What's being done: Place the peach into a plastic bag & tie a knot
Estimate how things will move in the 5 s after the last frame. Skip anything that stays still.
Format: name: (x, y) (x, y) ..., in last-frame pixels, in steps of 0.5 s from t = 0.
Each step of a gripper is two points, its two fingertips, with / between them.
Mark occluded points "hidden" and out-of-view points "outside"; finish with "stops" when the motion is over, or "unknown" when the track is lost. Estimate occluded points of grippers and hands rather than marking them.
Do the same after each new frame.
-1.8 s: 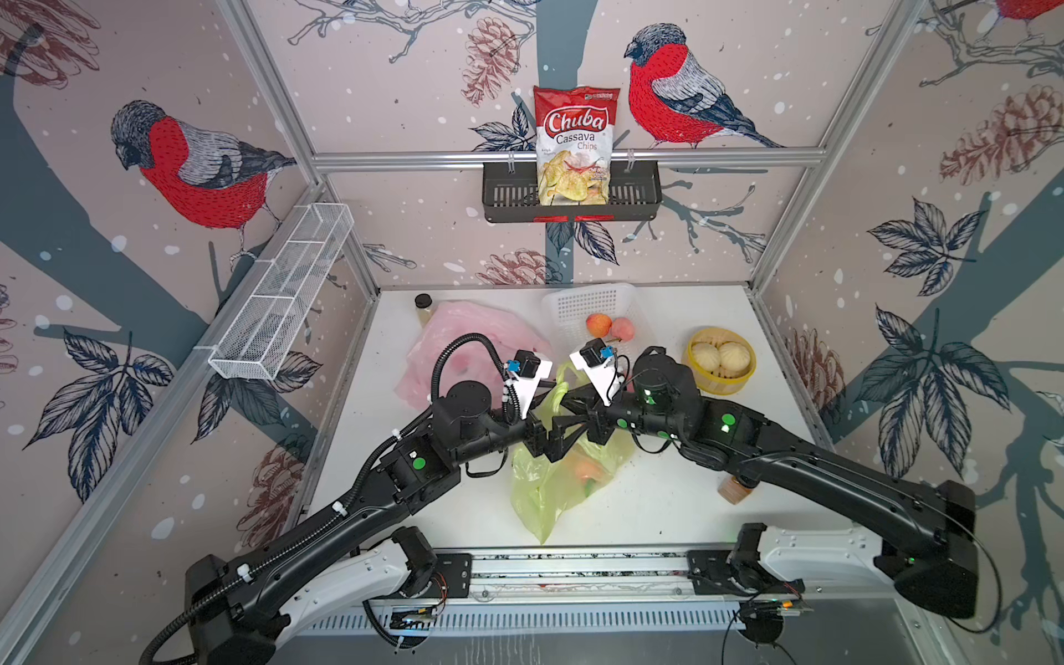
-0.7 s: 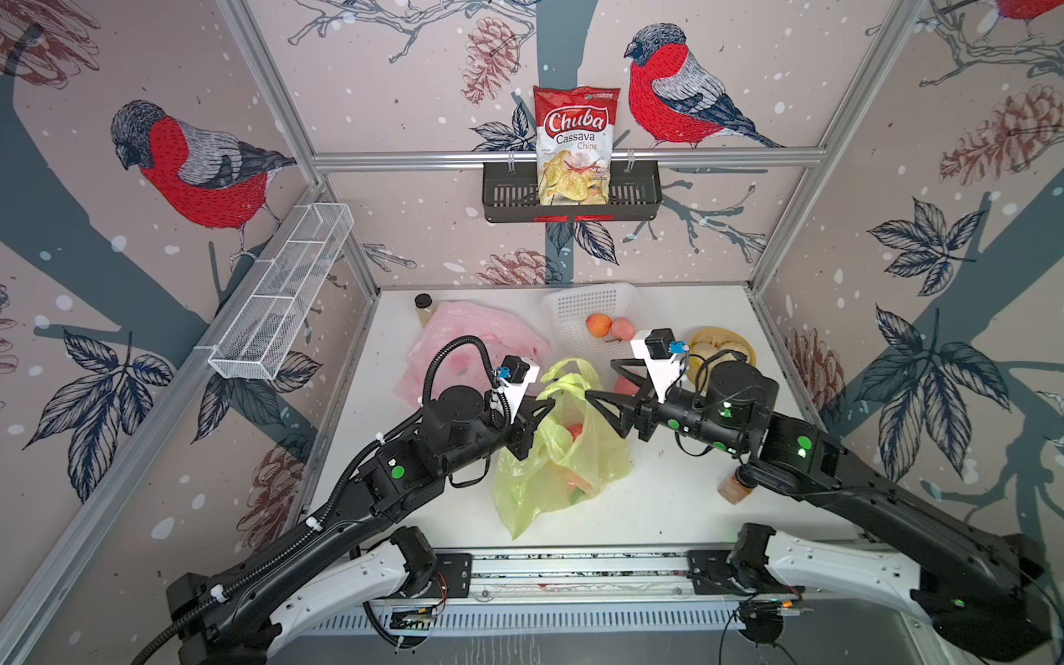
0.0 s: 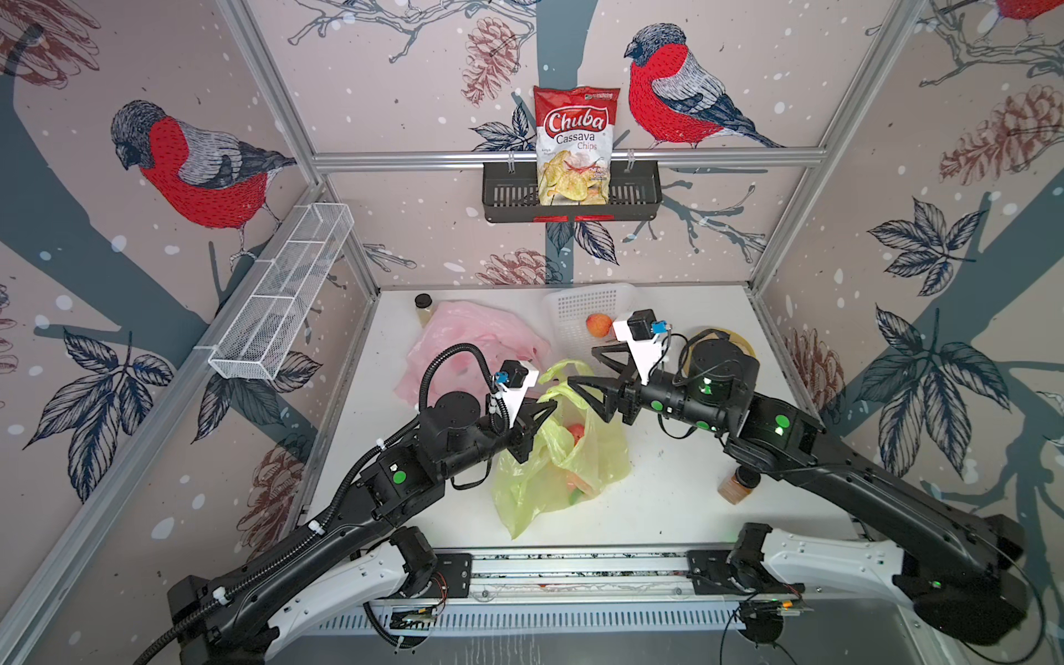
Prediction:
yellow-green plastic bag: (560, 454) (553, 449) (545, 444) (541, 439) (541, 439) (538, 445) (539, 452) (551, 456) stops
red-orange peach: (569, 479) (560, 478) (551, 476) (546, 475) (544, 473) (537, 469) (544, 475) (564, 481) (582, 484) stops
robot's left gripper: (554, 403)/(555, 403) (542, 402)/(543, 403) (527, 392)/(528, 392) (528, 389)/(529, 390) (529, 389)/(530, 389) (526, 383)/(527, 383) (539, 387)/(539, 388) (538, 376)/(559, 393) (548, 377)/(572, 403) (553, 379)/(573, 408) (559, 377)/(576, 402)
robot's right gripper: (570, 379)/(592, 352) (571, 352)/(595, 329) (541, 365)/(565, 331) (543, 338)/(569, 310) (545, 333)/(557, 318) (563, 359)/(564, 359) (528, 373)/(529, 372) (529, 362)/(530, 362) (532, 365)/(533, 364) (538, 370)/(538, 369) (529, 373)/(530, 372)

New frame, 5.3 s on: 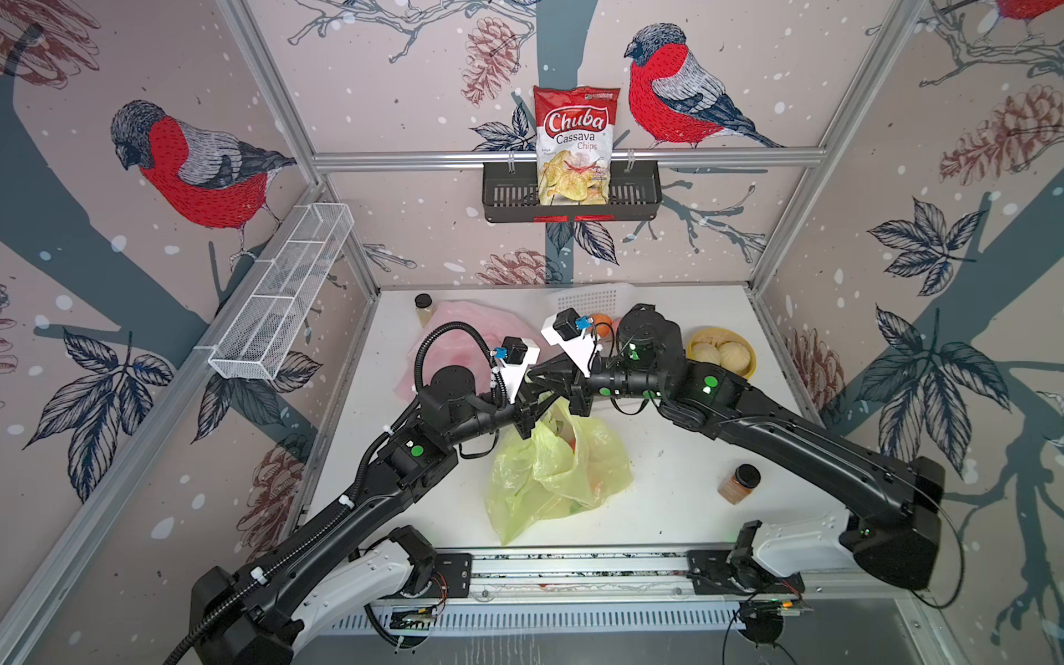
robot's left gripper: (566, 384)/(568, 386) (569, 386)/(570, 386) (570, 381)/(571, 382) (559, 385)/(564, 391) (562, 388)/(563, 389) (562, 386)/(565, 390) (557, 392)/(560, 395) (558, 389)/(559, 389) (553, 395)/(556, 397) stops
robot's right gripper: (527, 375)/(528, 374) (563, 343)/(582, 322) (558, 346)/(558, 346) (577, 341)/(577, 341) (554, 361)/(575, 339) (555, 353)/(555, 352) (569, 354)/(570, 354) (562, 420)/(562, 419) (551, 410)/(551, 409) (553, 404)/(553, 404) (547, 420)/(548, 419)

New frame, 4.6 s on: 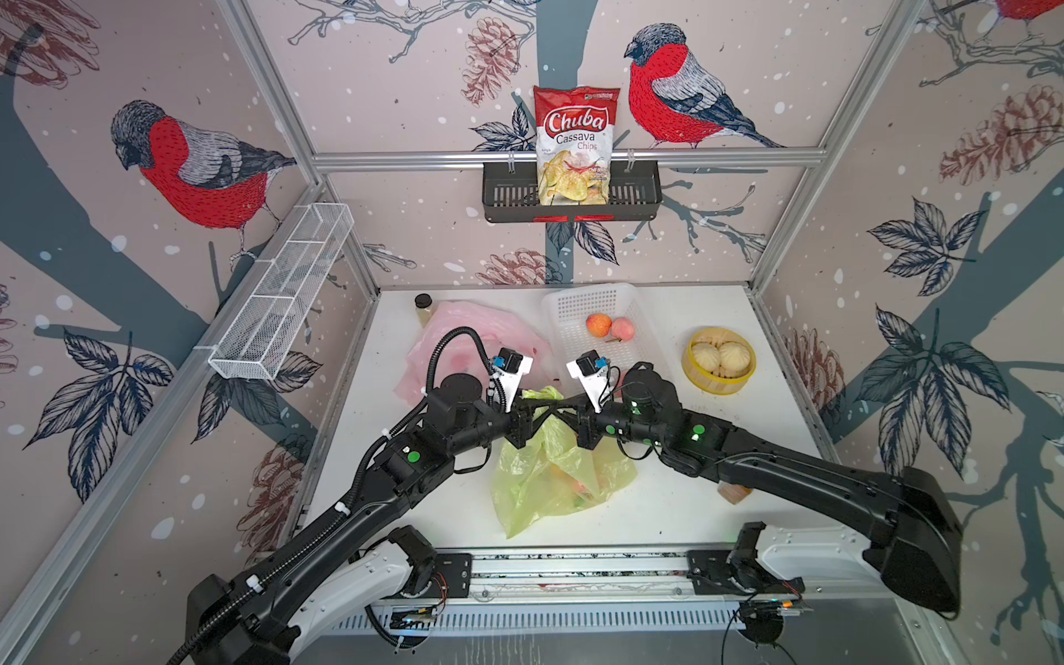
yellow-green plastic bag: (560, 464) (559, 464) (557, 464) (553, 451) (557, 457) (557, 452) (566, 455) (580, 442) (574, 444) (569, 447) (569, 452)
red-orange peach: (567, 479) hidden hidden (575, 480) (582, 497) (580, 489) (585, 494) (585, 484) (574, 479) (565, 487) (570, 492)
robot's left gripper: (547, 396)/(556, 403) (552, 394)/(561, 400) (561, 400)/(561, 401) (570, 398)/(570, 399) (580, 406)/(580, 406) (581, 407)/(581, 408) (574, 396)/(580, 415) (560, 407)/(568, 422) (551, 399)/(552, 399) (546, 393)/(555, 406) (558, 405)/(559, 409)
robot's right gripper: (550, 408)/(551, 408) (546, 422)/(546, 422) (542, 426)/(543, 426) (585, 404)/(598, 367) (569, 420)/(572, 387) (559, 431)/(558, 414) (559, 423)/(559, 422) (568, 409)/(569, 408) (570, 405)/(570, 404) (566, 406)/(567, 405) (562, 413)/(562, 412)

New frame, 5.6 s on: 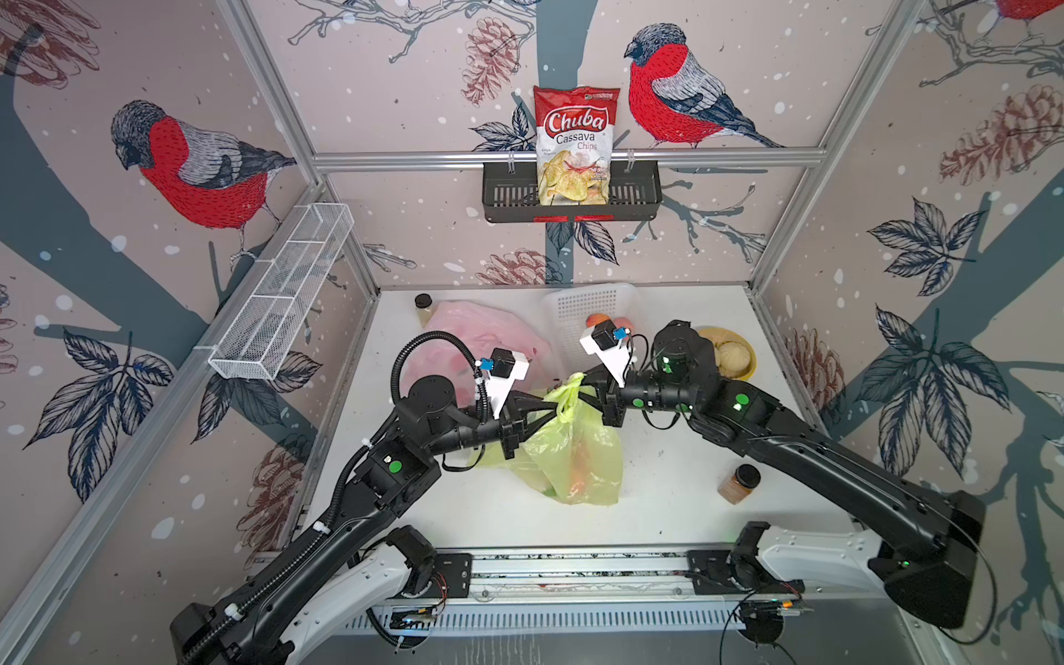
yellow-green plastic bag: (565, 447) (573, 415) (567, 401) (552, 440) (554, 435) (559, 434) (574, 439) (574, 416) (562, 429) (562, 437) (560, 444)
red-orange peach: (578, 477) (572, 455) hidden (559, 473) (561, 463) (567, 461) (588, 461) (587, 431) (578, 446) stops
robot's left gripper: (562, 407)/(562, 407) (579, 405)/(579, 406) (529, 395)/(546, 426) (546, 374)/(566, 398) (546, 392)/(546, 393) (540, 395)/(540, 395) (569, 424)/(569, 425) (556, 407)/(561, 414) (511, 378)/(528, 403) (536, 370)/(547, 389) (550, 380)/(551, 384)
robot's right gripper: (562, 386)/(563, 385) (556, 357)/(557, 356) (571, 350)/(571, 350) (558, 373)/(558, 372) (573, 357)/(574, 356) (572, 358)/(573, 356) (564, 347)/(564, 347) (558, 343)/(558, 342) (553, 355)/(553, 354) (551, 362)/(551, 362) (547, 369)/(547, 368)

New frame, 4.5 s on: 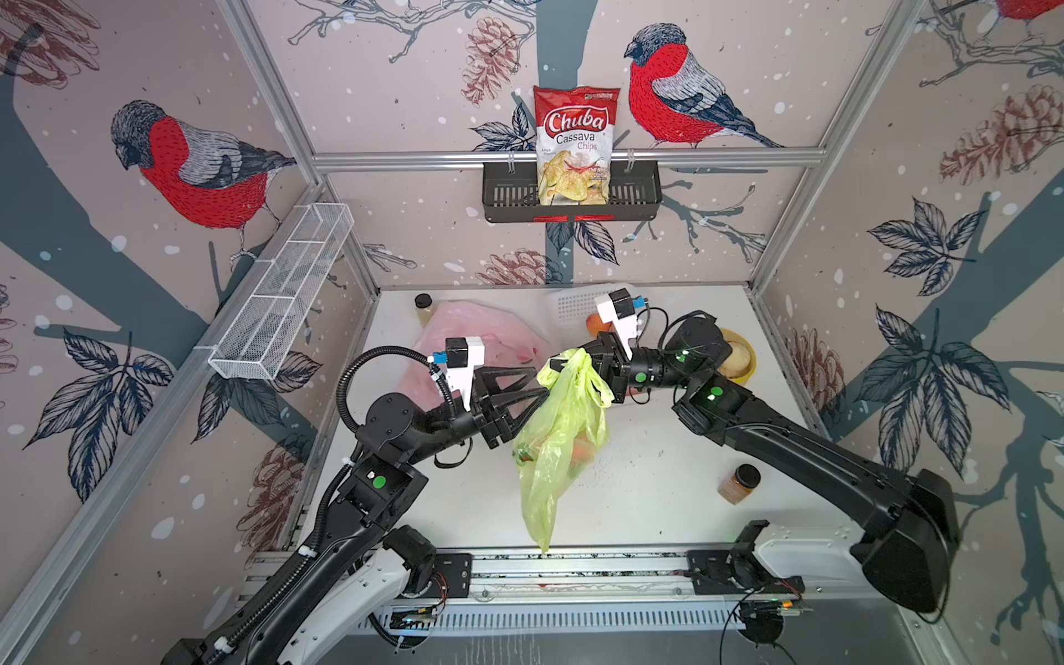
yellow-green plastic bag: (562, 437) (560, 444) (554, 457) (557, 462) (556, 462) (555, 461) (529, 433) (486, 388) (393, 402) (338, 409) (334, 414)
pink peach: hidden hidden (622, 329) (622, 329) (622, 329) (622, 329) (622, 329) (622, 329) (622, 329) (628, 382) (628, 382)
red-orange peach: (578, 449) (580, 454) (569, 472) (574, 476) (574, 477) (573, 477) (546, 443) (504, 387) hidden hidden hidden
robot's left gripper: (536, 370)/(547, 389) (550, 380)/(551, 384) (552, 392)/(553, 393) (546, 399)/(546, 400) (546, 400)/(547, 400) (547, 401)/(548, 401) (505, 332)/(507, 332) (431, 289)/(433, 289) (340, 294)/(379, 282) (451, 321)/(481, 319) (484, 350)/(512, 351)
robot's right gripper: (551, 362)/(551, 362) (547, 369)/(547, 368) (545, 384)/(549, 374) (581, 401)/(598, 387) (572, 408)/(586, 393) (565, 409)/(565, 408) (583, 430)/(583, 429) (565, 420)/(565, 419) (464, 393)/(476, 381) (545, 340)/(564, 334) (592, 316)/(617, 315)

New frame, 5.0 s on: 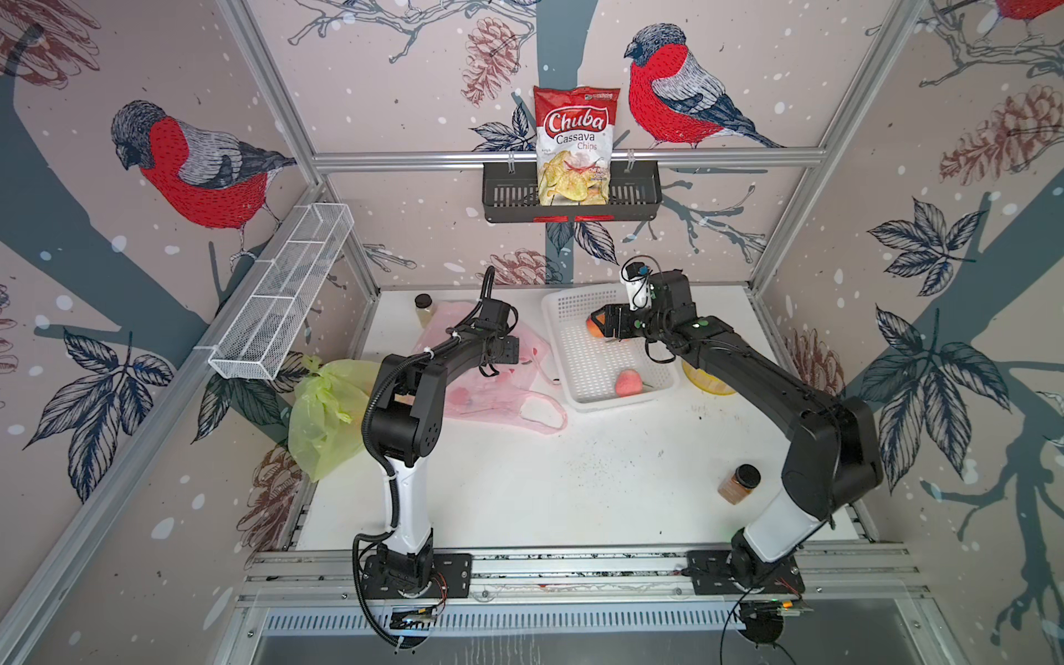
pink plastic bag: (482, 369) (485, 372) (491, 373) (496, 374) (499, 384) (507, 409) (490, 432) (494, 432) (497, 429) (510, 422) (510, 432)
orange peach: (597, 326) (595, 326) (595, 327) (595, 329) (586, 326) (578, 323) (576, 321) (578, 323) (573, 326) (585, 337) hidden
pink peach: (628, 382) (628, 382) (628, 382) (628, 382) (628, 382) (628, 382) (628, 382) (628, 382) (626, 374) (612, 334) (614, 334)
robot's left gripper: (484, 350)/(512, 351) (500, 356)/(502, 356) (508, 334)/(509, 334) (513, 343)/(514, 343) (514, 352)/(515, 353) (517, 373)/(518, 373) (508, 392)/(528, 393) (496, 424)/(520, 428) (513, 415)/(514, 415) (533, 389)/(533, 389) (530, 400)/(531, 400)
robot's right gripper: (592, 316)/(617, 315) (591, 322)/(618, 320) (582, 319)/(610, 315) (577, 318)/(609, 314) (567, 337)/(596, 330) (568, 339)/(593, 334) (578, 340)/(578, 340) (580, 329)/(580, 329) (578, 376)/(578, 376) (554, 415)/(554, 414) (534, 377)/(539, 376)

